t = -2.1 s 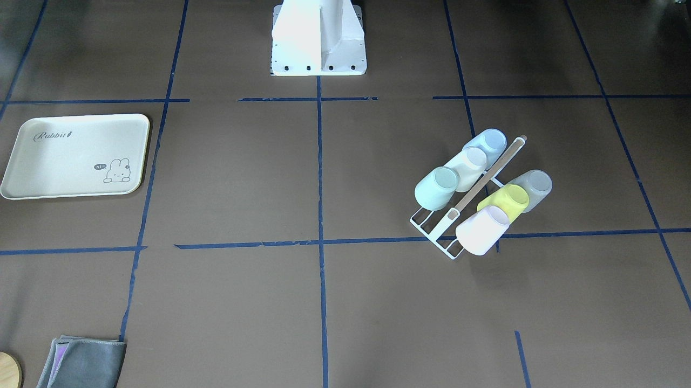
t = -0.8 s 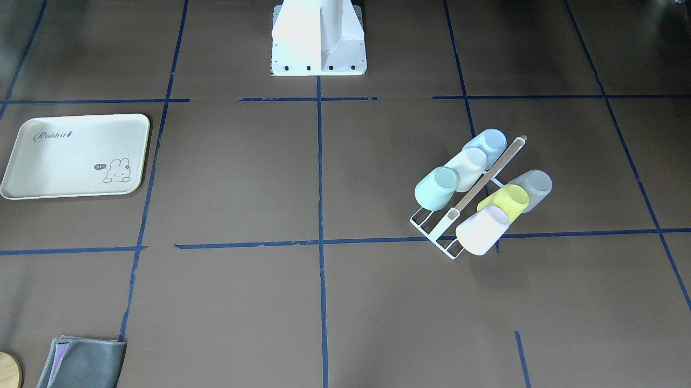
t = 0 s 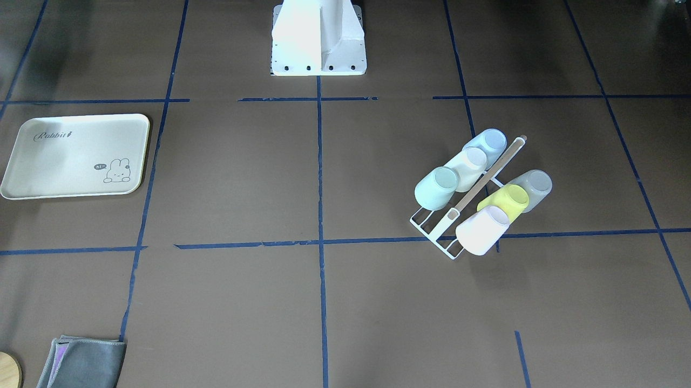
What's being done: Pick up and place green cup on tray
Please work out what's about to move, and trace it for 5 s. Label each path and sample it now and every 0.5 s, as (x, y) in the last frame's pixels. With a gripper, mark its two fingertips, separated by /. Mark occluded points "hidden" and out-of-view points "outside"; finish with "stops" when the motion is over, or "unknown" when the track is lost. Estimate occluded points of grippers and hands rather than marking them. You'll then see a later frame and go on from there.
white rabbit tray: (77, 155) (77, 155) (77, 155) (77, 155) (77, 155) (77, 155) (89, 156) (131, 159) (207, 161) (282, 163) (319, 162)
robot's right gripper: outside (7, 157)/outside (19, 156)/outside (24, 157)/outside (26, 157)/outside (25, 158)/(3, 161) (17, 161)/(16, 161) (60, 167)/(58, 167) (152, 173)/(150, 173) (236, 167)/(234, 168) (257, 163)/(255, 163)

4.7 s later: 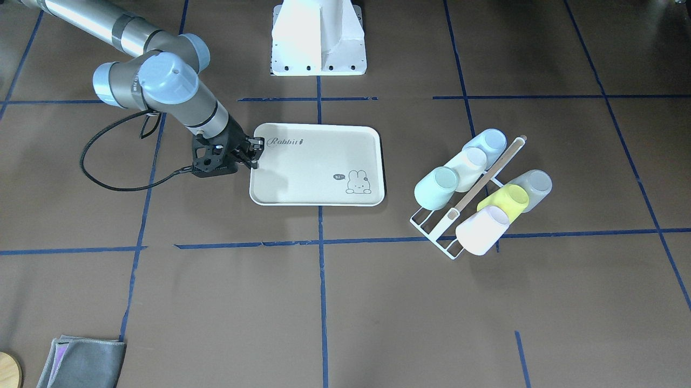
robot's left gripper: outside outside outside (682, 97)/(641, 82) (584, 107)/(544, 82) (478, 122)/(444, 95) (420, 142)/(399, 120) (397, 176)/(398, 156) (392, 192)/(407, 172) (408, 188)/(428, 165) (403, 187)/(427, 164)
robot's right gripper: (253, 164)/(251, 165) (257, 162)/(255, 162) (256, 152)/(236, 155) (194, 147)/(159, 150) (124, 150)/(88, 153) (78, 146)/(40, 151) (57, 146)/(18, 151) (42, 145)/(3, 150) (37, 143)/outside (36, 143)/outside (28, 141)/outside

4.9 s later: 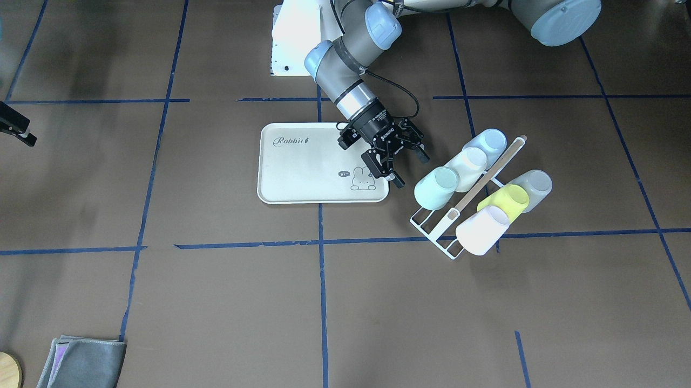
green cup: (436, 188) (436, 188) (436, 188) (437, 188) (437, 188) (438, 188) (438, 188) (442, 185) (452, 175) (461, 166) (460, 135)
robot's left gripper: (404, 185)/(427, 163) (403, 190)/(428, 168) (411, 195)/(437, 172) (419, 199)/(444, 175) (425, 202)/(449, 178) (427, 203)/(451, 181) (429, 204)/(452, 182) (432, 205)/(453, 184) (439, 204)/(457, 187) (457, 183)/(473, 169) (455, 154)/(469, 144)

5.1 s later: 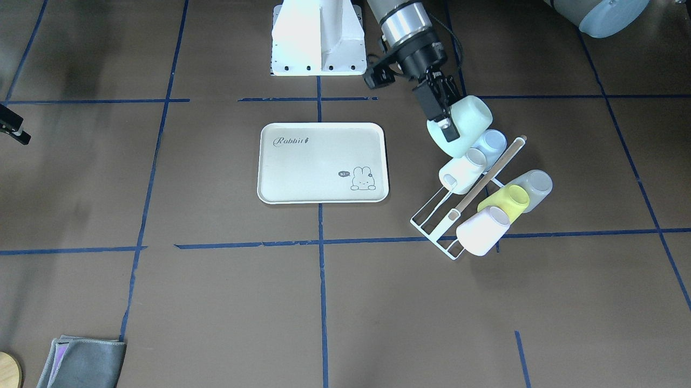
green cup: (459, 125) (415, 133) (371, 141) (326, 149) (319, 148) (313, 147) (307, 146) (307, 147) (308, 148) (310, 151) (312, 154)
robot's left gripper: (454, 140)/(463, 133) (418, 118)/(403, 116) (359, 131)/(330, 122) (336, 160)/(309, 148) (334, 162)/(309, 151) (325, 156)/(299, 144) (320, 157)/(293, 144) (320, 158)/(293, 145) (321, 159)/(293, 146) (324, 162)/(295, 149) (328, 164)/(298, 151)

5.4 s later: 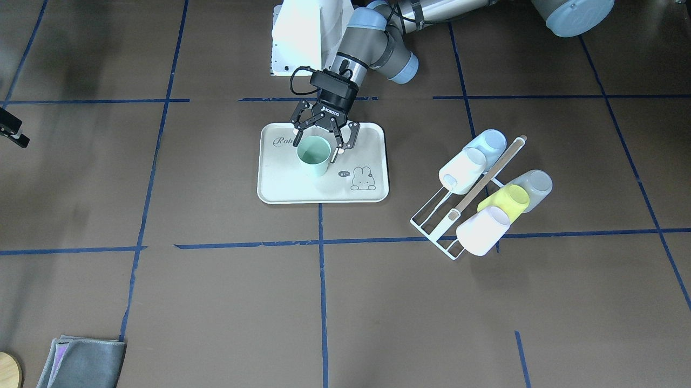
robot's left gripper: (330, 162)/(296, 147) (327, 135)/(291, 115) (356, 135)/(315, 117) (424, 178)/(379, 162) (548, 209)/(497, 195) (652, 194)/(603, 183) outside/(676, 167) outside/(687, 151) outside/(684, 141) outside/(683, 132) outside/(689, 124)
robot's right gripper: (24, 143)/outside (24, 143)/outside (8, 145)/outside outside outside outside outside outside outside outside outside

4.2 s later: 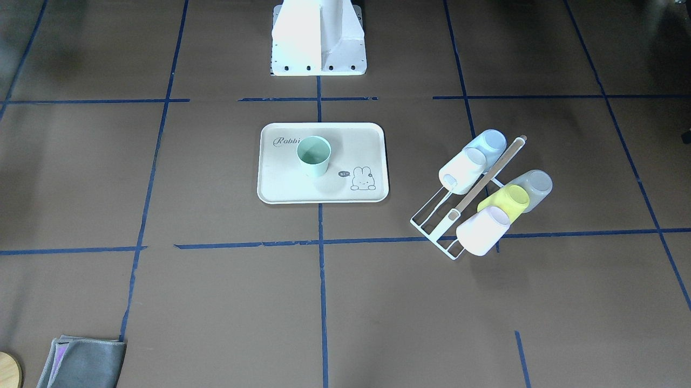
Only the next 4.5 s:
robot's left gripper: outside/(685, 140) outside/(683, 128) outside outside stops

